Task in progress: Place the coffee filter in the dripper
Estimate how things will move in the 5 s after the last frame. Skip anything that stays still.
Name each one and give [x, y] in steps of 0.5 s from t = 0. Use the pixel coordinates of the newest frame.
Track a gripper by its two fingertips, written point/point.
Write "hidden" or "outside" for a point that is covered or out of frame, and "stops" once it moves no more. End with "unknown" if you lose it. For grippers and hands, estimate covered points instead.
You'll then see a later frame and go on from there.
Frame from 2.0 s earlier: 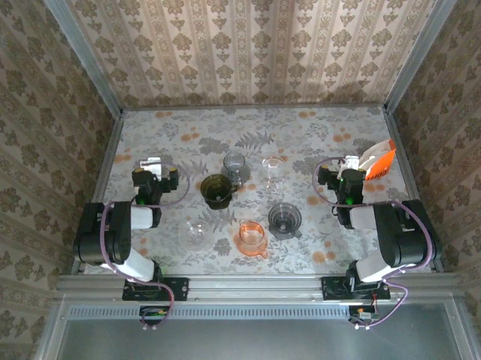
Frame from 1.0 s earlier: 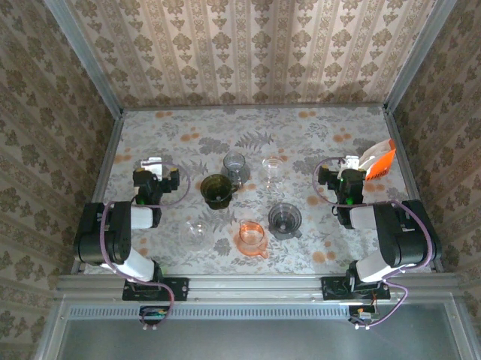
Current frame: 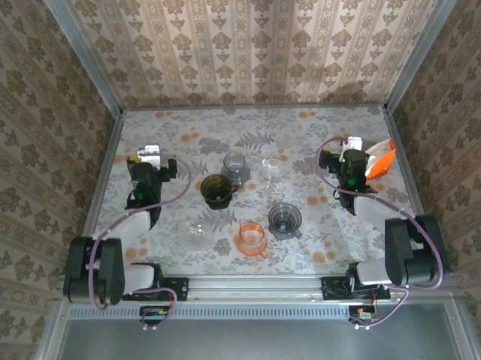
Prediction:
smoky gray dripper: [285, 220] [285, 220] [285, 220] [285, 220] [285, 220] [285, 220] [285, 219] [285, 217] [279, 218] [268, 220] [257, 223]
robot's left gripper: [139, 157]/[167, 156] [110, 156]/[136, 141] [111, 161]/[125, 143] [154, 156]/[166, 146] [187, 184]/[200, 179] [187, 198]/[201, 192] [188, 198]/[201, 192] [188, 199]/[202, 193] [187, 196]/[201, 190] stops
robot's right gripper: [327, 152]/[355, 155] [335, 143]/[362, 153] [324, 150]/[346, 163] [296, 201]/[319, 203] [289, 232]/[309, 229] [288, 237]/[307, 233] [286, 235]/[297, 232] [290, 234]/[297, 232] [292, 223]/[293, 223] [269, 237]/[271, 236] [267, 240]/[269, 239]

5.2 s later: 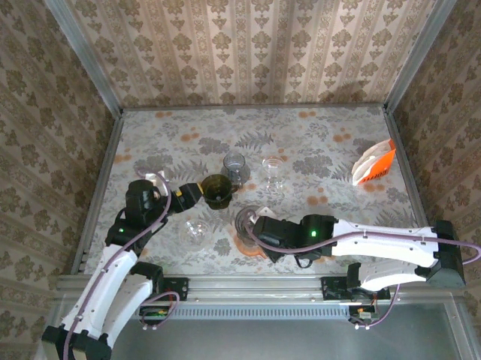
orange coffee filter pack: [374, 161] [374, 161] [374, 161] [374, 161] [374, 161] [374, 161] [374, 162] [368, 161] [337, 151] [318, 145] [315, 145]
robot's right gripper: [267, 240]/[268, 239] [263, 243]/[270, 237] [260, 241]/[278, 225] [309, 175]/[329, 177] [370, 169]/[384, 182] [381, 154]/[392, 166] [382, 151]/[389, 159] [384, 157]/[386, 159] [356, 134]/[356, 135] [324, 136]/[324, 136] [319, 130]/[320, 130]

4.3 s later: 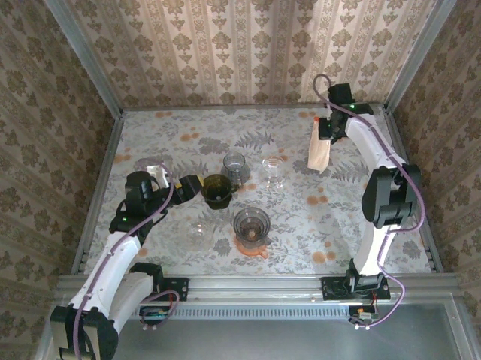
robot's right gripper: [330, 134]/[330, 134] [321, 130]/[321, 130] [316, 133]/[320, 132] [315, 129]/[327, 128] [311, 143]/[320, 144] [311, 147]/[318, 148] [313, 148]/[317, 148] [313, 147]/[314, 147] [319, 151]/[319, 151] [312, 151]/[318, 152] [312, 146]/[318, 147]

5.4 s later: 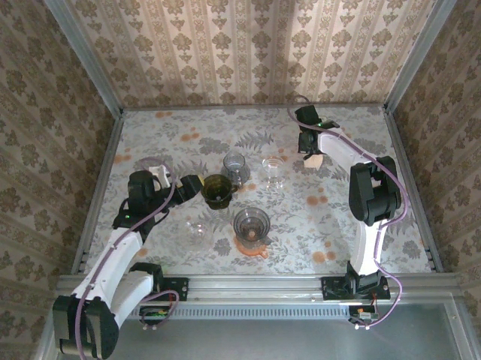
white paper coffee filter: hidden [316, 143] hidden hidden [267, 205] [263, 211] [259, 218] [255, 220] stops
robot's left gripper: [190, 187]/[202, 180] [190, 188]/[202, 181] [190, 187]/[202, 181] [189, 186]/[201, 179] [190, 186]/[203, 179] [190, 185]/[202, 179] [194, 186]/[205, 181] [199, 190]/[210, 186] [201, 190]/[212, 186] [217, 191]/[226, 191] [224, 201]/[233, 202]
robot's right gripper: [315, 147]/[315, 147] [316, 145]/[317, 145] [325, 153]/[325, 153] [304, 173]/[305, 173] [261, 208]/[262, 208] [253, 211]/[254, 211] [256, 217]/[256, 217] [250, 224]/[253, 222] [244, 221]/[260, 211] [252, 218]/[267, 208] [246, 227]/[252, 222]

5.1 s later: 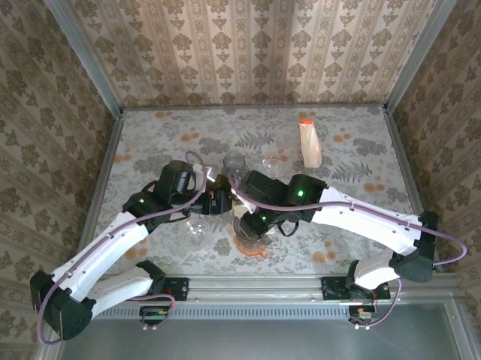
robot's left gripper: [225, 202]/[234, 203] [228, 207]/[238, 208] [225, 215]/[236, 216] [228, 217]/[236, 218] [229, 217]/[236, 219] [230, 217]/[237, 218] [230, 216]/[238, 217] [229, 216]/[237, 218] stops
robot's right gripper: [246, 228]/[250, 224] [247, 231]/[250, 229] [247, 230]/[249, 228] [247, 232]/[250, 229] [256, 212]/[266, 206] [262, 212]/[269, 208] [263, 215]/[264, 215] [266, 215]/[266, 215] [266, 216]/[266, 215] [259, 218]/[274, 208] [252, 223]/[269, 213]

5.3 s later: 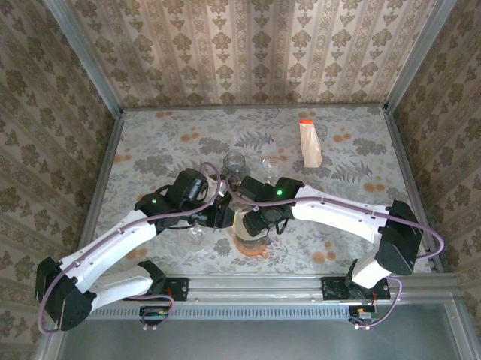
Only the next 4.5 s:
robot's right gripper: [253, 227]/[269, 217] [253, 230]/[269, 220] [252, 228]/[269, 219] [256, 220]/[273, 211] [263, 220]/[281, 212] [252, 227]/[269, 217] [250, 229]/[266, 220] [250, 229]/[266, 220] [256, 215]/[275, 206] [264, 210]/[283, 202]

